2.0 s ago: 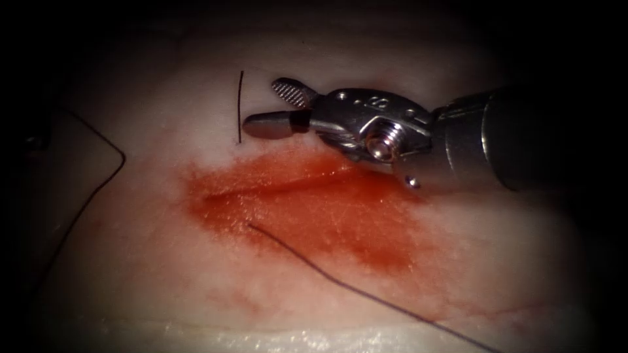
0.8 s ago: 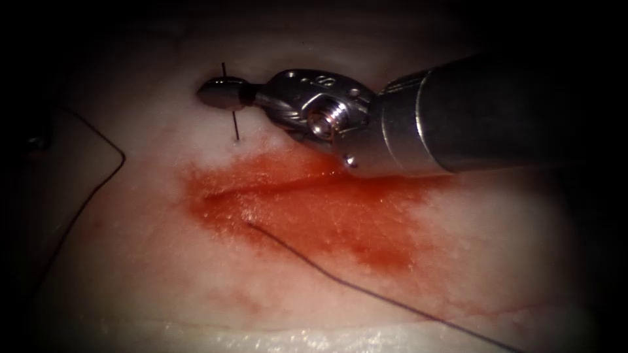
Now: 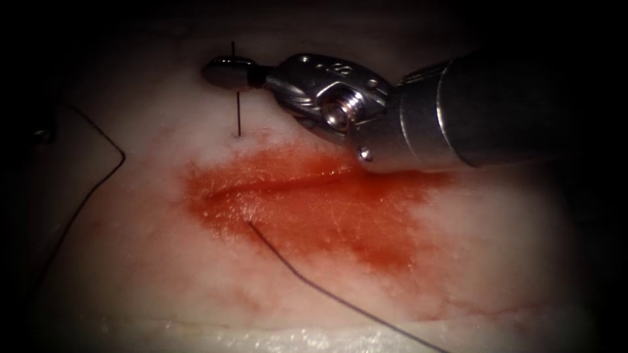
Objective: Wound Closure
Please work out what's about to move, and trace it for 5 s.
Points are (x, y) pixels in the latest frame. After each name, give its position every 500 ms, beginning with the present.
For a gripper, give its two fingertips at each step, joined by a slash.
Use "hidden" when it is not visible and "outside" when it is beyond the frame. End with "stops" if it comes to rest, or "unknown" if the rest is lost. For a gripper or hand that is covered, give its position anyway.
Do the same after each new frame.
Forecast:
curved suture needle: hidden hidden hidden (176, 65) (189, 59) stops
black suture thread: (255, 227) (261, 229) (268, 231) (273, 232) (273, 232) (273, 232) (273, 232) (273, 232) (273, 232) (270, 240) (236, 250)
left gripper: (53, 130)/(53, 138) (109, 104)/(111, 114) (164, 78)/(169, 90) (200, 55)/(214, 79) (159, 51)/(195, 116) (145, 93)/(165, 147) (217, 166)/(241, 255) (338, 211)/(355, 298) (458, 257)/(470, 341) (473, 288)/(476, 319) (373, 299)/(373, 311)
right gripper: (205, 66)/(202, 73) (271, 68)/(266, 98) (338, 71)/(330, 124) (394, 76)/(384, 146) (411, 84)/(396, 150) (425, 68)/(404, 131) (422, 68)/(403, 132) (419, 77)/(402, 139) (417, 86)/(401, 147) (414, 91)/(398, 152) (339, 124)/(330, 194)

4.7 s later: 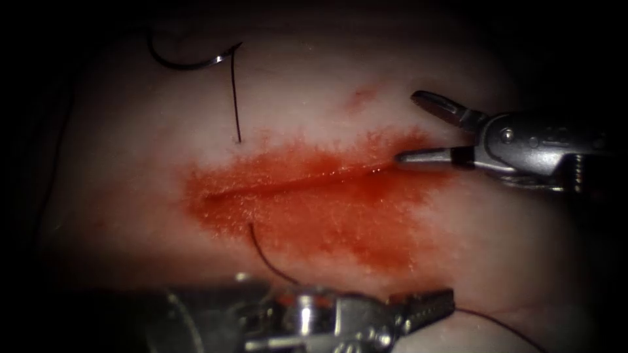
black suture thread: (263, 253) (213, 247) (197, 244) (197, 243) (198, 241) (239, 224) (255, 209) (254, 202) (251, 204) (228, 213) (174, 209)
left gripper: (453, 294)/(454, 305) (303, 303)/(303, 316) (249, 301)/(249, 318) (245, 293)/(245, 315) (240, 284)/(240, 312) (242, 248)/(246, 300) (306, 238)/(312, 326) (373, 245)/(371, 311) (403, 266)/(397, 298) (363, 281)/(364, 291) (189, 270)/(192, 283)
right gripper: (412, 96)/(395, 158) (275, 148)/(273, 225) (223, 178)/(226, 245) (215, 199)/(218, 241) (207, 219)/(209, 236) (237, 184)/(238, 197) (247, 155)/(247, 167) (243, 144)/(243, 156) (241, 142)/(241, 154) (245, 145)/(245, 157) (257, 150)/(257, 177)

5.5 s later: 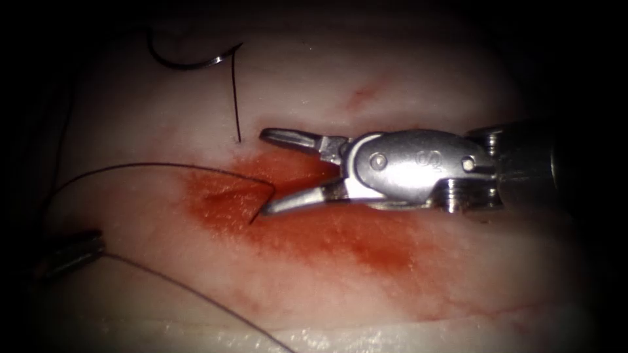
black suture thread: (160, 203) (170, 200) (179, 193) (195, 190) (209, 199) (200, 201) (196, 199) (190, 186) (209, 185) (207, 189) (201, 190)
left gripper: (101, 235)/(104, 249) (119, 233)/(122, 247) (142, 201)/(143, 214) (181, 205)/(180, 216) (233, 230)/(232, 240) (228, 245)/(226, 259) (195, 208)/(194, 226) (140, 87)/(143, 104) (206, 84)/(207, 100) (215, 111)/(213, 125) (176, 129)/(174, 141)
right gripper: (261, 134)/(262, 210) (271, 115)/(270, 127) (193, 151)/(192, 163) (169, 145)/(168, 157) (145, 147)/(145, 165) (141, 133)/(144, 183) (148, 133)/(154, 202) (172, 162)/(175, 218) (169, 185)/(175, 231) (152, 172)/(157, 208) (161, 153)/(165, 189)

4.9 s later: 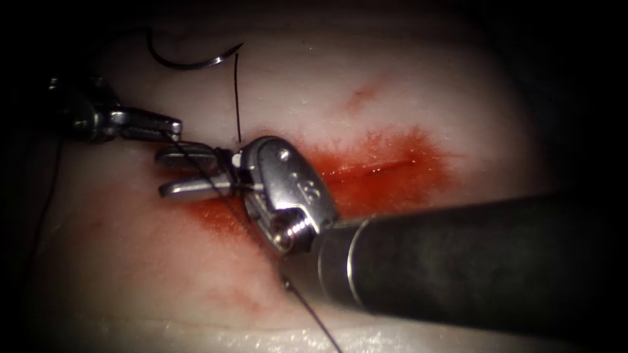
black suture thread: (202, 190) (195, 188) (191, 189) (192, 191) (210, 194) (231, 194) (239, 183) (240, 173) (238, 173) (235, 175) (228, 170)
left gripper: (182, 125)/(180, 136) (155, 149)/(153, 162) (179, 165)/(176, 178) (203, 181)/(201, 194) (229, 196)/(228, 207) (255, 211)/(254, 222) (258, 179)/(258, 191) (254, 149)/(254, 162) (246, 159)/(246, 171) (233, 152)/(233, 164) (216, 98)/(216, 111)
right gripper: (156, 155)/(160, 191) (180, 145)/(185, 180) (166, 139)/(177, 191) (161, 134)/(174, 197) (193, 137)/(193, 189) (220, 127)/(211, 167) (234, 106)/(214, 144) (238, 85)/(214, 120) (234, 70)/(226, 83) (226, 93)/(222, 100) (231, 134)/(225, 142)

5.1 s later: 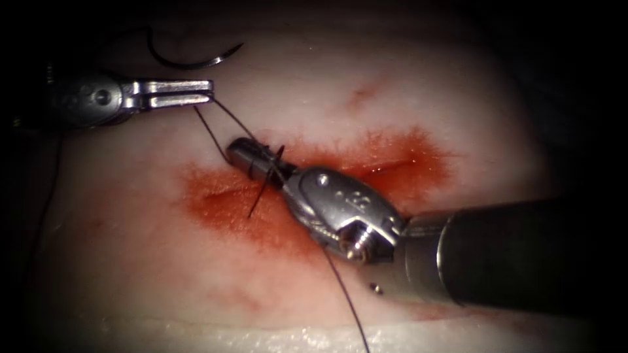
black suture thread: (227, 169) (237, 163) (243, 158) (242, 160) (244, 165) (245, 167) (245, 167) (241, 167) (226, 175) (226, 180) (212, 191)
left gripper: (213, 85)/(213, 98) (244, 29)/(244, 41) (261, 3)/(261, 7) outside outside outside outside outside (200, 21)/(200, 33) (153, 100)/(152, 114) (119, 133)/(116, 149)
right gripper: (233, 142)/(227, 151) (240, 181)/(233, 190) (240, 221)/(232, 230) (239, 257)/(230, 266) (242, 288)/(232, 299) (244, 302)/(233, 312) (243, 301)/(232, 311) (242, 295)/(229, 306) (263, 268)/(222, 325) (274, 213)/(247, 291) (325, 203)/(318, 289)

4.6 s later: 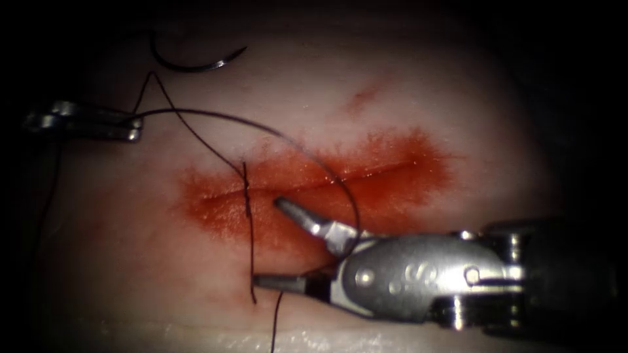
black suture thread: (227, 180) (208, 193) (200, 210) (207, 224) (215, 227) (224, 227) (237, 220) (234, 207) (238, 197) (247, 198) (246, 204)
left gripper: (141, 120)/(139, 134) (113, 136)/(110, 152) (117, 171)/(114, 188) (164, 215)/(161, 234) (194, 228)/(192, 246) (214, 235)/(214, 252) (211, 225)/(211, 240) (181, 188)/(182, 202) (182, 153)/(185, 167) (216, 163)/(217, 179) (211, 179)/(212, 194)
right gripper: (276, 201)/(254, 281) (338, 204)/(334, 291) (337, 200)/(342, 259) (237, 187)/(237, 200) (153, 170)/(152, 182) (107, 142)/(105, 155) (127, 111)/(125, 127) (174, 118)/(174, 133) (186, 163)/(189, 178) (207, 212)/(215, 227) (201, 222)/(239, 265)

